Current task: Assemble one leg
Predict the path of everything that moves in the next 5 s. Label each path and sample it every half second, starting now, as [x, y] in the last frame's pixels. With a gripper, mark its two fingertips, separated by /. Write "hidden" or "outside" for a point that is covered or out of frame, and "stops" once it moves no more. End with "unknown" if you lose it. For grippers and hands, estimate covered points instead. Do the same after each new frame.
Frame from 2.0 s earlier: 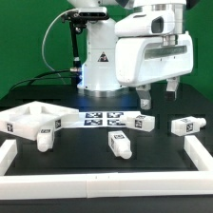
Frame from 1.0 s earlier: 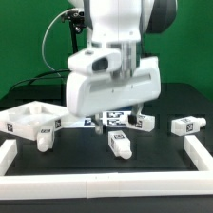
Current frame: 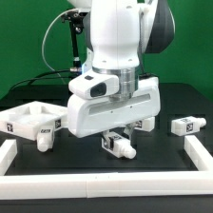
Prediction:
white table leg with tags: [118, 145] [112, 119] [107, 116] [104, 123] stops
gripper: [111, 146]/[123, 143] [102, 113]/[113, 111] [101, 115]/[112, 113] [98, 124]/[110, 122] [92, 124]/[115, 121] [75, 103]/[102, 98] [67, 103]/[92, 97] [46, 100]/[70, 93] [26, 110]/[47, 101] [16, 115]/[36, 106] [4, 132]/[23, 122]

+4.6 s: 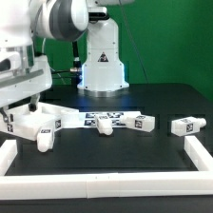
white square tabletop: [35, 119] [35, 119] [36, 118] [37, 115] [62, 98] [83, 101] [109, 111] [112, 118] [144, 149] [152, 154] [156, 157]
gripper: [11, 119]/[31, 110] [4, 133]/[24, 123] [8, 132]/[21, 126] [13, 127]/[15, 126] [33, 105]/[35, 104] [46, 106]/[49, 106] [65, 112]/[67, 112] [67, 120]/[70, 119] [95, 147]/[98, 147] [99, 151]/[102, 151] [108, 163]/[112, 163]

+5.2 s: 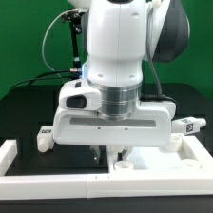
gripper: [105, 163]/[115, 163] [100, 137]/[134, 138] [108, 128]/[144, 130] [125, 114]/[158, 118] [133, 109]/[165, 116] [153, 105]/[183, 110] [159, 107]/[186, 111] [157, 100]/[183, 104] [155, 104]/[179, 110] [163, 111]/[185, 118] [165, 114]/[186, 122]

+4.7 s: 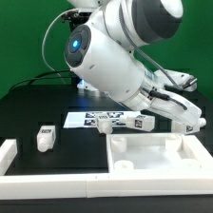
white table leg with tags: [188, 126] [188, 126] [188, 126] [188, 126] [192, 126] [192, 124] [178, 106] [166, 95] [165, 93] [172, 93] [182, 91]
gripper: [165, 113]/[186, 121] [166, 114]/[185, 121] [166, 114]/[185, 122] [174, 119]/[193, 129] [179, 121]/[198, 131] [184, 124]/[192, 128] [163, 96]/[172, 98] [161, 95]/[171, 95] [157, 81]/[169, 80] [161, 80]/[177, 77] [184, 78]/[200, 75]

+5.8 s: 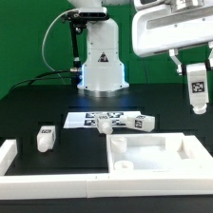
white table leg with tags: [198, 87] [188, 92] [190, 94] [192, 104] [194, 121] [194, 135] [193, 145] [193, 147] stops
gripper: [187, 73]/[204, 70] [179, 77]/[196, 74] [176, 83]/[193, 81] [182, 81]/[199, 80] [184, 104]/[201, 102] [184, 119]/[200, 118] [184, 129]/[201, 127] [184, 130]/[201, 128] [168, 128]/[205, 126] [163, 125]/[201, 123] [166, 131]/[206, 128]

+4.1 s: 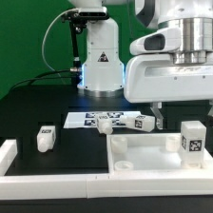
gripper: [167, 128]/[205, 125] [163, 127]/[202, 124] [167, 130]/[206, 128] [178, 129]/[195, 130] [180, 129]/[198, 132] [194, 129]/[203, 135] [179, 128]/[211, 136] [175, 134]/outside [186, 139]/[211, 138] [186, 138]/[204, 141] [184, 137]/[193, 142]

